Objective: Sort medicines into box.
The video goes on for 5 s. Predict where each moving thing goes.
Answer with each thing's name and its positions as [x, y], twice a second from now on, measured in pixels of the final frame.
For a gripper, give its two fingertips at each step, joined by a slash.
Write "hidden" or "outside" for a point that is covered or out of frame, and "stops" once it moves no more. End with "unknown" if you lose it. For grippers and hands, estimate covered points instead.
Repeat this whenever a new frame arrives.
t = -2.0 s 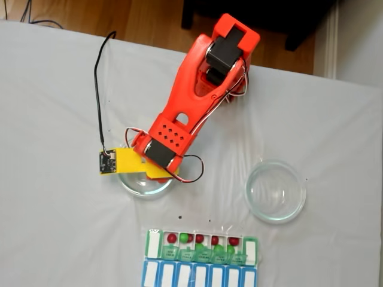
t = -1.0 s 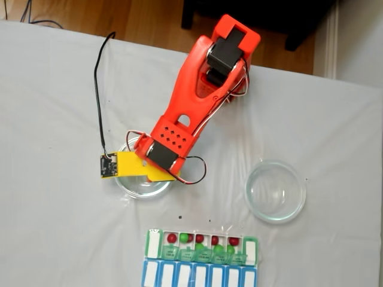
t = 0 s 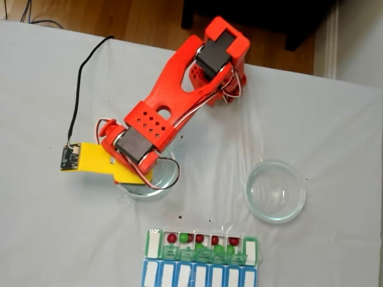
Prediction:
green FRI lid: [170, 252] [170, 252] [170, 252] [170, 252] hidden hidden hidden hidden [169, 262] [169, 265] hidden
gripper: [136, 174]/[138, 165] [157, 207]/[159, 198] [168, 232]/[169, 223] [171, 243]/[172, 234] [169, 249]/[170, 240] [169, 248]/[170, 239] [171, 249]/[172, 240] [172, 252]/[172, 243] stops

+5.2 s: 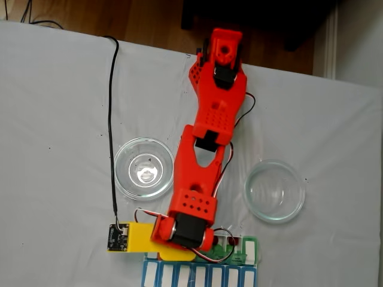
green MON lid: [238, 259] [238, 259] [238, 259] [238, 259] hidden [238, 258] [236, 255] [235, 252] [235, 250] stops
gripper: [172, 252]/[172, 240] [176, 229]/[177, 217] [215, 227]/[211, 222] [241, 260]/[237, 257] [238, 266]/[235, 261] [235, 257]/[233, 252] [235, 254]/[233, 250] [234, 252]/[232, 248] [234, 252]/[232, 248] [234, 255]/[232, 251] [234, 259]/[231, 255]

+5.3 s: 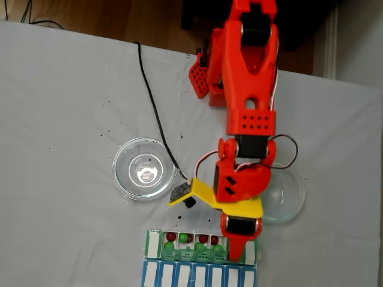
green TUE lid: [219, 257] [219, 256] [219, 254] [218, 253] [218, 250] stops
green WED lid: [203, 255] [203, 255] [203, 255] [203, 255] [203, 255] [203, 255] [203, 251] [202, 248] stops
gripper: [234, 261]/[231, 257] [229, 259]/[226, 255] [224, 257]/[222, 253] [219, 257]/[217, 253] [213, 261]/[211, 257] [208, 264]/[205, 261] [205, 257]/[203, 253] [210, 257]/[208, 252] [211, 255]/[208, 250] [204, 261]/[201, 257] [192, 266]/[189, 263]

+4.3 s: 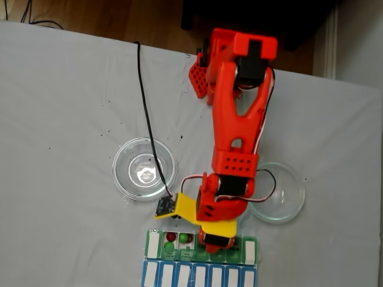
green THU lid: [187, 255] [187, 255] [187, 252] [186, 248] stops
green FRI lid: [169, 254] [169, 254] [169, 254] [169, 254] [169, 254] [169, 256] [169, 257] [169, 255] [169, 252] [170, 249] [170, 246]
gripper: [210, 253]/[208, 249] [194, 273]/[191, 269] [188, 257]/[186, 254] [187, 255]/[186, 251] [186, 256]/[185, 251] [182, 257]/[181, 252] [178, 257]/[176, 253] [174, 258]/[173, 254] [170, 259]/[169, 255] stops

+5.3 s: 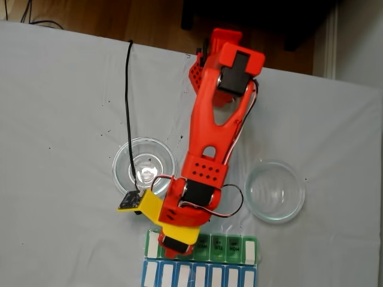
gripper: [169, 258]/[169, 253] [166, 251]/[166, 246] [162, 247]/[162, 242] [173, 230]/[172, 225] [204, 193]/[202, 188] [235, 155]/[232, 151] [225, 147]/[222, 143] [215, 148]/[212, 143] stops

